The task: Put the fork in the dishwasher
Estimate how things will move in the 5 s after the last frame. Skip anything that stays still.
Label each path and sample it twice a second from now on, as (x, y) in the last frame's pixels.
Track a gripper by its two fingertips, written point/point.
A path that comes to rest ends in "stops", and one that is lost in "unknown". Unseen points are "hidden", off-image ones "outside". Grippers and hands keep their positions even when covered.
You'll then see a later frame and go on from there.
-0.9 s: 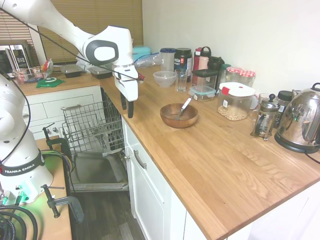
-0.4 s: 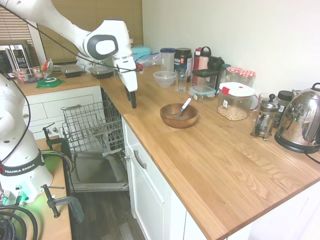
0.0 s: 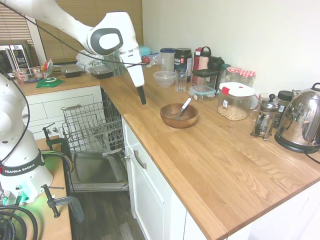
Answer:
white-handled fork: (183, 109) (183, 109) (183, 109) (184, 109) (185, 109) (186, 109) (185, 102) (161, 79) (121, 70) (95, 74) (87, 95)
gripper: (148, 101)/(145, 94) (170, 103)/(165, 97) (182, 112)/(176, 105) (184, 114)/(180, 108) (185, 112)/(183, 109) (185, 112)/(185, 112) (184, 106)/(183, 106) (162, 79)/(162, 79) (115, 66)/(115, 66) (95, 77)/(95, 77) (88, 97)/(88, 97)

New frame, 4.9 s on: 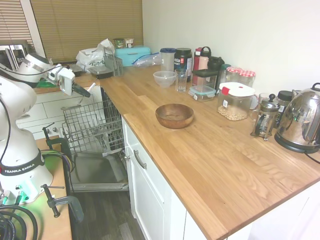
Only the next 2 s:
white-handled fork: (86, 93) (92, 108) (94, 119) (97, 130) (98, 139)
gripper: (88, 94)/(88, 94) (93, 109)/(93, 109) (94, 112)/(94, 113) (94, 110)/(94, 111) (94, 108)/(93, 111)

